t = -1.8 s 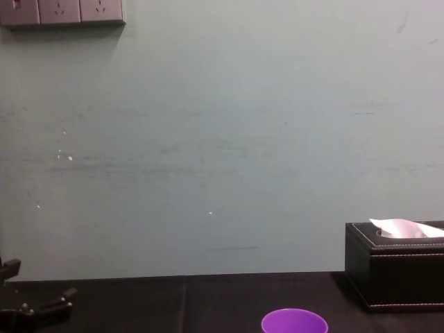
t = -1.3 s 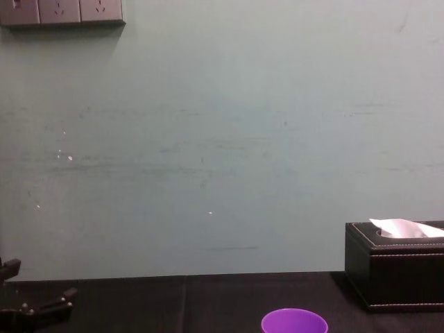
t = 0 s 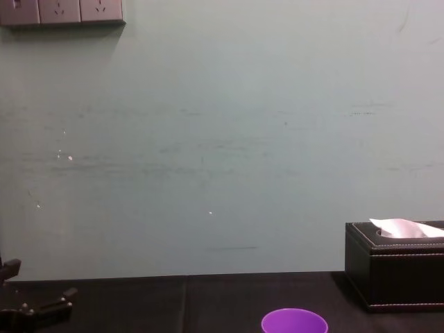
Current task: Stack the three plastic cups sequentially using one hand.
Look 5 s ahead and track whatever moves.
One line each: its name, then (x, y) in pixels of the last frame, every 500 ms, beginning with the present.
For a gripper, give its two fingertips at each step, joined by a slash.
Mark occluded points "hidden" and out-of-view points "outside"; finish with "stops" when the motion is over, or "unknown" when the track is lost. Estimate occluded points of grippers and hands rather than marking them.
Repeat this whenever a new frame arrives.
blue plastic cup: hidden hidden hidden (382, 296) (347, 282) (311, 271) (301, 273) (300, 279) (298, 284) (296, 293) (298, 304)
right gripper: outside outside outside (356, 304)/(398, 275) (321, 286)/(362, 261) (284, 272)/(324, 249) (275, 275)/(313, 251) (275, 280)/(311, 256) (274, 285)/(309, 260) (272, 296)/(307, 269) (275, 309)/(310, 281)

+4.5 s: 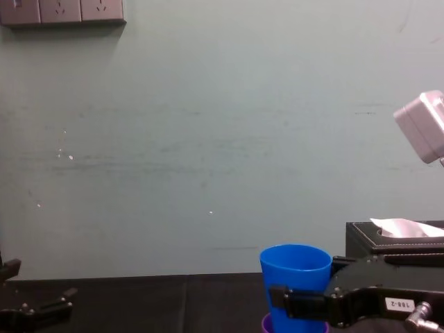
blue plastic cup: (296, 293) (298, 304) (295, 318) (296, 326) stops
right gripper: (272, 296)/(307, 269) (275, 309)/(310, 281) (271, 311)/(312, 278) (270, 311)/(314, 276) (282, 309)/(323, 272) (334, 320)/(364, 283) (399, 332)/(425, 328) outside outside outside outside

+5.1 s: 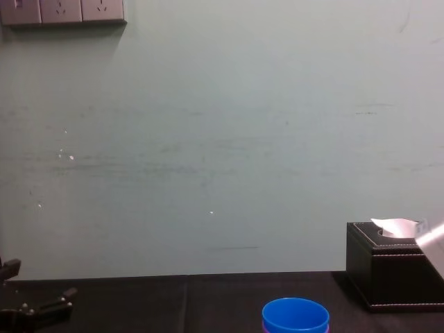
yellow-green plastic cup: hidden hidden hidden hidden (284, 330) (300, 310) (306, 263) (302, 256) (298, 268) (297, 273) (296, 287)
right gripper: outside outside outside outside outside (280, 332)/(316, 300) (286, 273)/(321, 244) (282, 264)/(316, 239) (279, 275)/(310, 251) (278, 280)/(309, 255) (277, 296)/(307, 270)

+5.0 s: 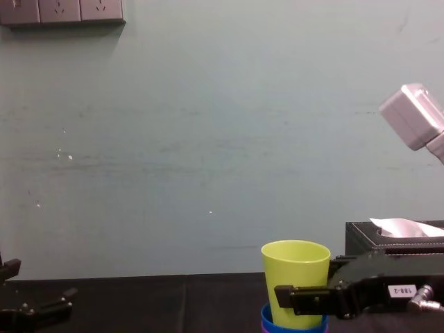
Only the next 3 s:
yellow-green plastic cup: (296, 287) (294, 303) (295, 320) stops
right gripper: (277, 296)/(307, 270) (274, 304)/(308, 274) (272, 305)/(313, 273) (293, 305)/(335, 272) (347, 306)/(390, 273) (401, 306)/(443, 274) (407, 312)/(443, 280)

